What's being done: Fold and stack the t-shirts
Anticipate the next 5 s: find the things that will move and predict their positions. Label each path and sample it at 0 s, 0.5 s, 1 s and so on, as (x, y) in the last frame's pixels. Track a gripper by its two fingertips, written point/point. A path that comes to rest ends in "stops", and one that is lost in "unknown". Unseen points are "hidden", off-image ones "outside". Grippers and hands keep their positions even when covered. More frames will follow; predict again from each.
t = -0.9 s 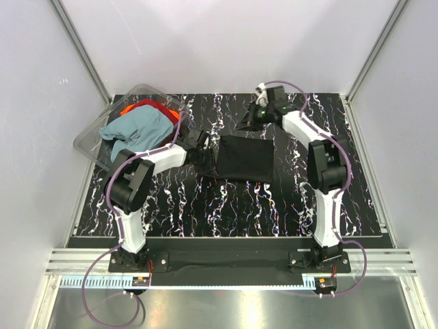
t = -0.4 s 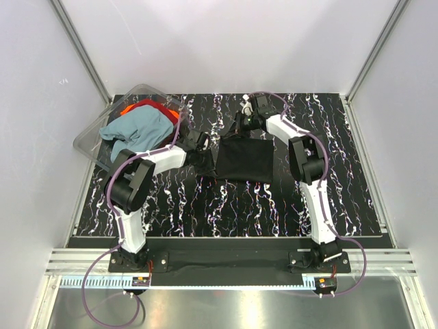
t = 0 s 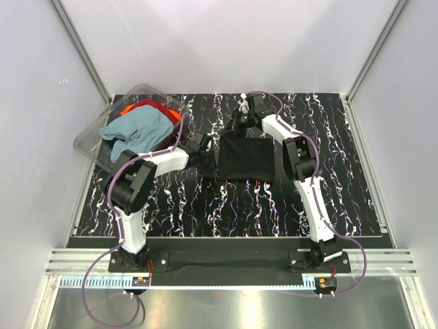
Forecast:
folded black t-shirt: (246, 159) (246, 159) (246, 159) (246, 159) (246, 159) (246, 159) (248, 158) (261, 149) (275, 140) (295, 128) (313, 117)
left gripper: (216, 177)/(219, 174) (210, 178)/(216, 174) (205, 151)/(216, 148) (204, 162)/(217, 162) (204, 164)/(217, 164) (203, 164)/(216, 164) (203, 163)/(216, 164) (204, 164)/(217, 165) (204, 166)/(218, 167) (204, 168)/(219, 170) (205, 170)/(220, 173)
right gripper: (220, 135)/(224, 136) (236, 128)/(244, 132) (264, 132)/(272, 136) (266, 142)/(272, 144) (271, 141)/(277, 145) (272, 149)/(277, 154) (270, 153)/(274, 156) (283, 145)/(288, 148) (297, 137)/(301, 139) (315, 124)/(319, 127) (329, 113)/(333, 116)

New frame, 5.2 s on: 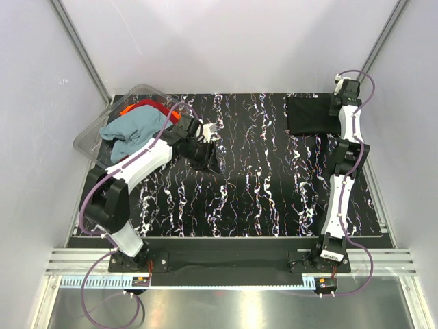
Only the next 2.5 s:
left gripper: (206, 171)/(221, 174) (206, 171)/(221, 175) (207, 169)/(221, 171) (189, 155)/(200, 146) (182, 165)/(195, 152) (180, 173)/(196, 158)
right gripper: (329, 113)/(333, 116) (331, 112)/(335, 114) (324, 106)/(335, 107) (303, 88)/(316, 94) (266, 148)/(281, 157) (274, 153)/(289, 167)

